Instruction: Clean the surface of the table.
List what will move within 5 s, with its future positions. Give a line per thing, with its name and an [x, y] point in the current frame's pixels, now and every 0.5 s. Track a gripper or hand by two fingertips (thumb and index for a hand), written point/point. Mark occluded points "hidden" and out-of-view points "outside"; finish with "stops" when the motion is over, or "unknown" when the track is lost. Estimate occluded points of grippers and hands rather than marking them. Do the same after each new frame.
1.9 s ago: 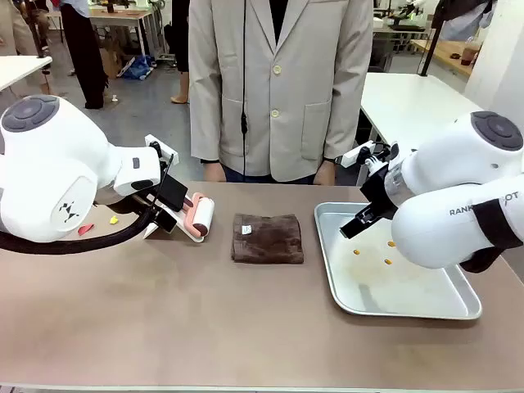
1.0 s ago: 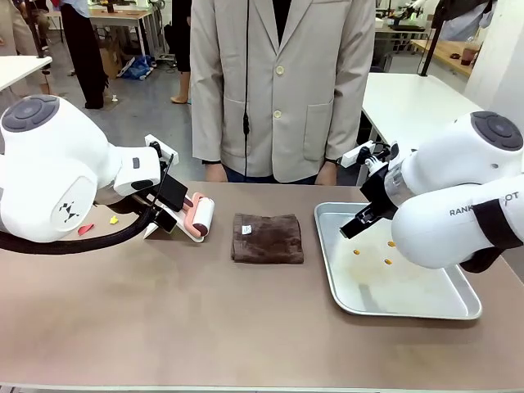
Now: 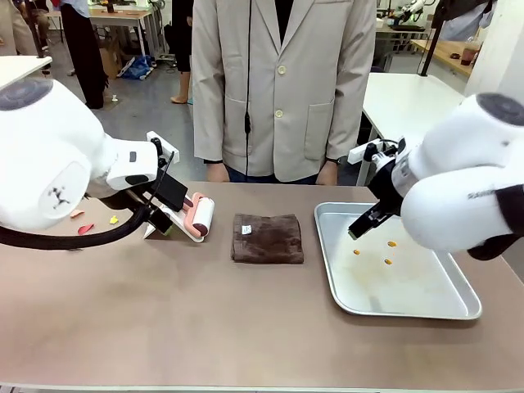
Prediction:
robot's left gripper: [166, 232]/[140, 211] [131, 199]/[105, 185] [35, 164]/[27, 179] outside outside outside outside/[3, 171] [52, 120]/[48, 153] [118, 142]/[97, 165] [139, 155]/[114, 172] [142, 162]/[117, 176]
robot's right gripper: [381, 217]/[353, 234] [417, 211]/[387, 214] [487, 196]/[480, 165] outside outside outside outside [465, 168]/[459, 133] [350, 210]/[322, 194] [322, 241]/[282, 236] [329, 241]/[288, 232]

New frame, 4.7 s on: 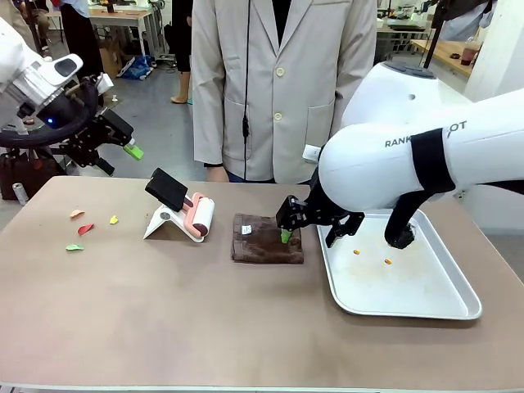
robot's left gripper: [141, 159]/[115, 174] [143, 162]/[117, 176] [157, 165]/[131, 179] [162, 176]/[136, 189] [169, 181]/[143, 196] [174, 179]/[150, 196] [175, 181]/[152, 198] [172, 184]/[155, 197] [170, 188]/[162, 194] [171, 187]/[165, 191] [170, 185]/[165, 189]
robot's right gripper: [325, 244]/[284, 238] [327, 242]/[286, 234] [325, 236]/[285, 229] [307, 231]/[270, 226] [306, 234]/[271, 233] [308, 232]/[273, 231] [306, 236]/[272, 234] [301, 238]/[278, 237] [292, 238]/[281, 237] [287, 237]/[282, 236] [286, 237]/[282, 237]

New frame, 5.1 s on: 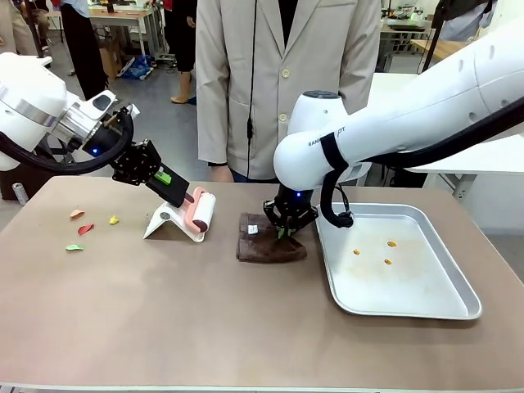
pink lint roller with black handle: [183, 199] [171, 181] [159, 163] [89, 171] [20, 179] [18, 186] [16, 192] [14, 198] stops
brown cloth: [269, 239] [269, 223] [268, 207] [349, 189] [431, 171] [445, 181] [460, 192] [474, 202] stops
hand on the right: [320, 188]/[327, 196] [320, 188]/[326, 196] [319, 188]/[326, 196] [318, 188]/[324, 196] [316, 188]/[323, 196] [317, 188]/[323, 196] [318, 188]/[324, 196] [318, 188]/[325, 196] [318, 188]/[325, 196] [320, 177]/[326, 186] [327, 159]/[337, 174]
robot's left gripper: [170, 183]/[165, 188] [167, 164]/[163, 169] [125, 144]/[124, 152] [48, 141]/[50, 152] outside outside outside stops
robot's right gripper: [285, 237]/[281, 237] [272, 205]/[269, 203] [272, 191]/[270, 187] [332, 191]/[332, 186] [444, 155]/[446, 150] [488, 186]/[490, 181] stops

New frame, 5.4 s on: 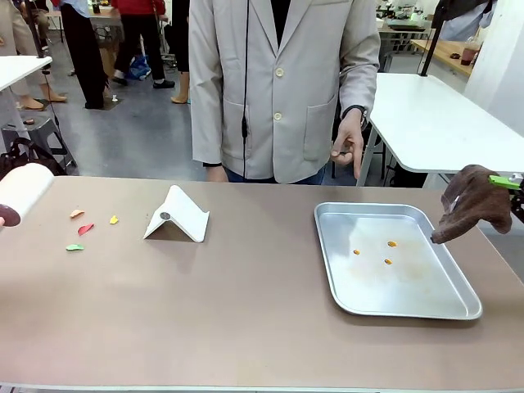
brown cloth: [474, 202] [471, 205] [444, 242] [452, 235] [439, 246] [420, 253] [405, 255] [384, 255] [365, 254] [379, 252] [392, 250]
hand on the left: [226, 189]/[219, 197] [226, 189]/[219, 197] [225, 189]/[219, 197] [224, 189]/[218, 197] [224, 189]/[218, 197] [224, 190]/[218, 198] [221, 191]/[214, 200] [213, 195]/[206, 203] [212, 199]/[205, 207] [217, 197]/[211, 205] [223, 195]/[216, 203]
hand on the right: [333, 155]/[357, 179] [332, 153]/[356, 178] [329, 154]/[353, 178] [327, 154]/[350, 178] [327, 155]/[350, 179] [327, 157]/[350, 181] [318, 162]/[337, 183] [304, 175]/[308, 182] [313, 188]/[320, 194] stops
robot's right gripper: [487, 187]/[490, 182] [483, 191]/[485, 186] [452, 226]/[451, 223] [457, 223]/[454, 222] [441, 231]/[438, 230] [414, 240]/[410, 239] [387, 252]/[384, 251] [364, 252]/[361, 251] [339, 252]/[336, 251] [343, 250]/[340, 249] [369, 244]/[365, 243]

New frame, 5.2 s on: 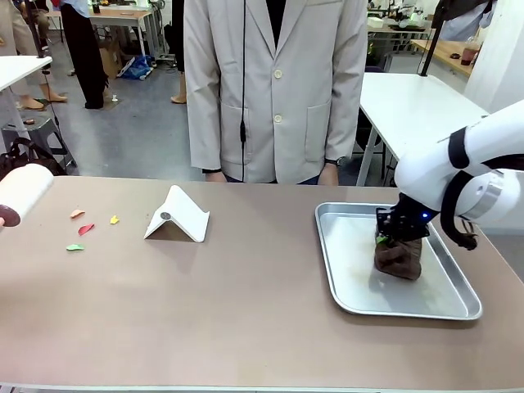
brown cloth: [398, 250] [415, 247] [413, 210] [429, 199] [440, 190] [440, 191] [440, 193] [438, 201] [429, 220] [423, 229] [418, 230]
robot's right gripper: [381, 244]/[378, 243] [407, 234]/[404, 232] [417, 198]/[416, 196] [444, 172]/[446, 169] [451, 177]/[453, 173] [451, 177]/[453, 174] [450, 179]/[452, 176] [444, 191]/[444, 189] [433, 210]/[431, 209] [425, 221]/[423, 220] [416, 236]/[414, 235]

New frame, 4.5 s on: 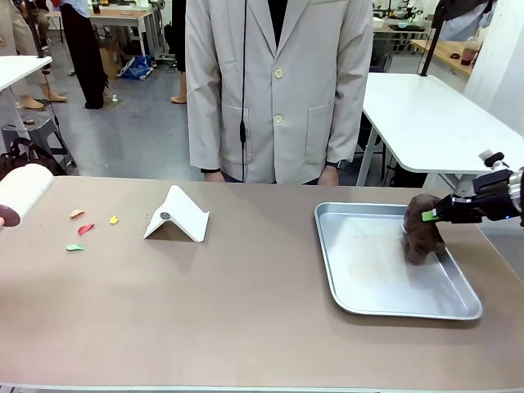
brown cloth: [423, 229] [418, 230] [414, 231] [405, 233] [390, 237] [370, 240] [363, 241] [380, 237] [399, 233] [415, 221] [432, 200]
robot's right gripper: [425, 221]/[423, 220] [416, 236]/[414, 235] [415, 235]/[412, 234] [405, 233]/[403, 232] [386, 235]/[384, 234] [358, 240]/[356, 240] [352, 241]/[350, 241] [374, 233]/[372, 234] [400, 233]/[397, 234] [418, 217]/[416, 216] [433, 188]/[433, 186]

